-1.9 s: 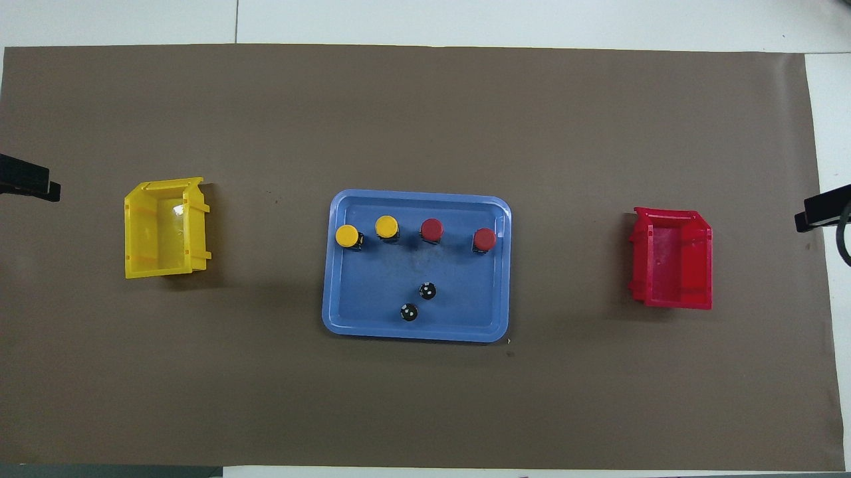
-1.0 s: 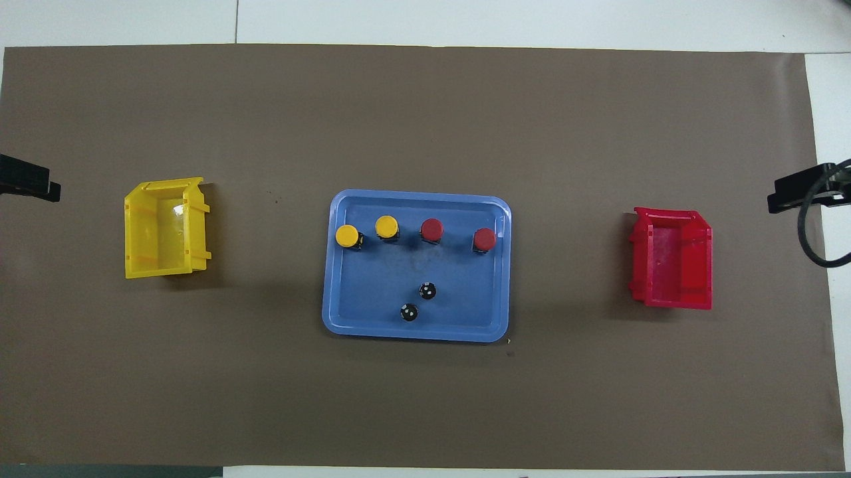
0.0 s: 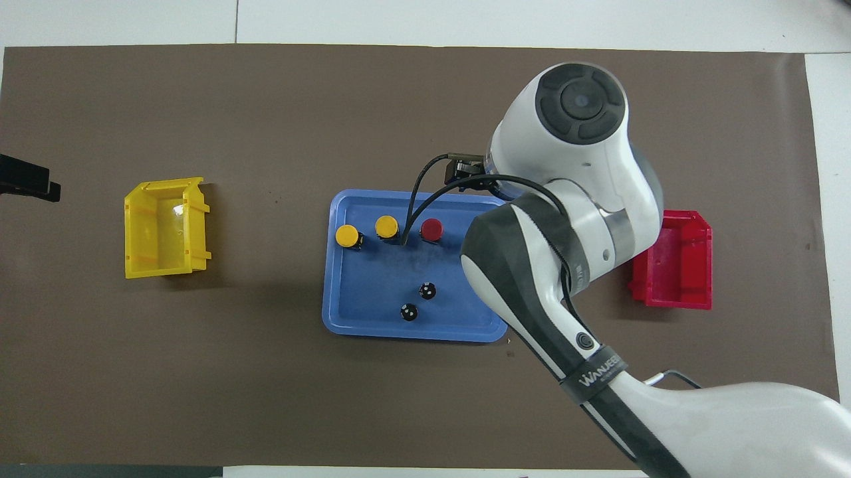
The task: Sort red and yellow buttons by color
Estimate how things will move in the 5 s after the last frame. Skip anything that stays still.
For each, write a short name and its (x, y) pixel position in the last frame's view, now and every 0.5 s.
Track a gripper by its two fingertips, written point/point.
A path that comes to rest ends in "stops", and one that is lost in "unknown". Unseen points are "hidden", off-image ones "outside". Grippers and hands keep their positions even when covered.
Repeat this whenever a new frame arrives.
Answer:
yellow button: (350, 236) (350, 236) (350, 236) (350, 236) (350, 236) (350, 236) (350, 236) (350, 236) (337, 233) (273, 219) (156, 216)
robot's left gripper: (50, 192)/outside (50, 192)/outside (50, 192)/outside (50, 192)/outside (51, 192)/outside (200, 197)/(135, 199) (363, 227)/(312, 226) (363, 230)/(321, 229) (359, 232)/(338, 233) (277, 211)/(252, 214) (162, 209)/(137, 214)
robot's right gripper: (521, 192)/(466, 184) (512, 229)/(462, 223) (509, 241)/(467, 236) (504, 243)/(469, 239) (496, 235)/(475, 233) (616, 216)/(590, 213) (708, 235)/(683, 235) (703, 263)/(680, 263) (691, 266)/(669, 267) (682, 270)/(660, 271) (686, 269)/(658, 271)

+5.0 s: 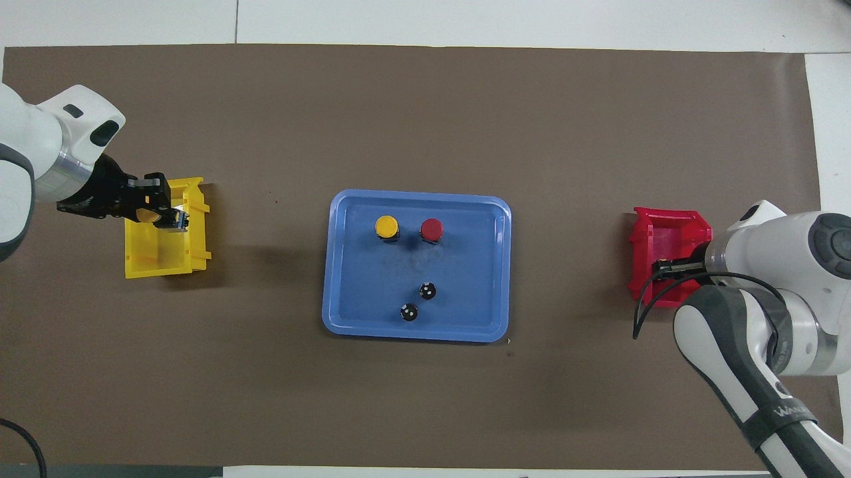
red button: (431, 231) (431, 231) (431, 231) (431, 231) (431, 231) hidden hidden (513, 187) (644, 199) hidden hidden
yellow button: (157, 215) (145, 229) (152, 240) (161, 246) (162, 247) (162, 247) (162, 247) (162, 247) hidden (162, 247) (162, 247)
robot's left gripper: (165, 209)/(140, 213) (137, 224)/(112, 227) (157, 232)/(135, 235) (170, 239)/(136, 243) (138, 217)/(81, 219) (76, 207)/(4, 202) (109, 192)/(38, 188) (219, 188)/(159, 185) (360, 209)/(309, 209) (406, 228)/(357, 228) (404, 224)/(363, 226)
robot's right gripper: (686, 269)/(658, 271) (708, 248)/(676, 251) (591, 188)/(548, 186) (472, 196)/(433, 192) (456, 217)/(416, 213) (453, 225)/(416, 222) (448, 228)/(424, 227) (485, 193)/(462, 191) (671, 193)/(645, 194) (708, 216)/(685, 218) (695, 226)/(674, 230)

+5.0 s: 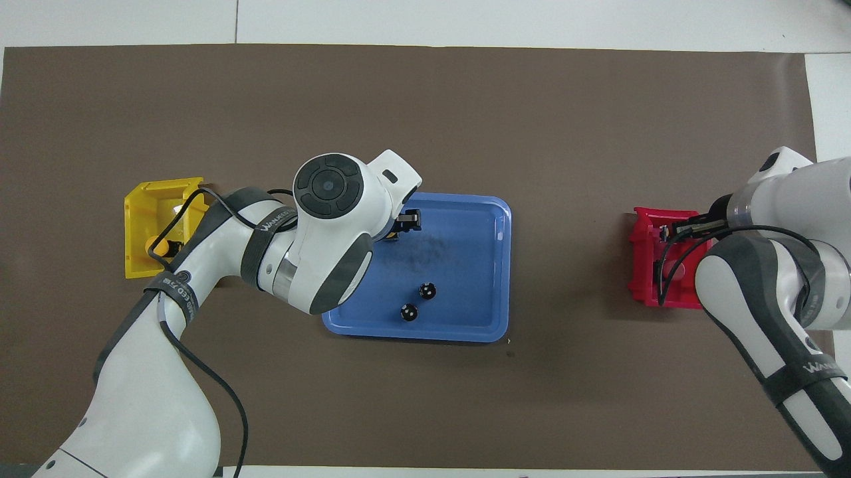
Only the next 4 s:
yellow button: (387, 228) (356, 218) (296, 203) (171, 183) (140, 189) (156, 197) stops
robot's left gripper: (404, 224)/(363, 225) (397, 218)/(376, 222) (295, 191)/(272, 196) (175, 176)/(151, 179) (147, 185)/(124, 186) (160, 193)/(139, 193) (172, 198)/(144, 198) (160, 193)/(127, 193) (113, 182)/(54, 179)
robot's right gripper: (696, 226)/(674, 230) (688, 229)/(667, 233) (682, 232)/(661, 236) (687, 231)/(658, 237) (728, 212)/(685, 221) (825, 208)/(753, 215) outside/(815, 218) stops

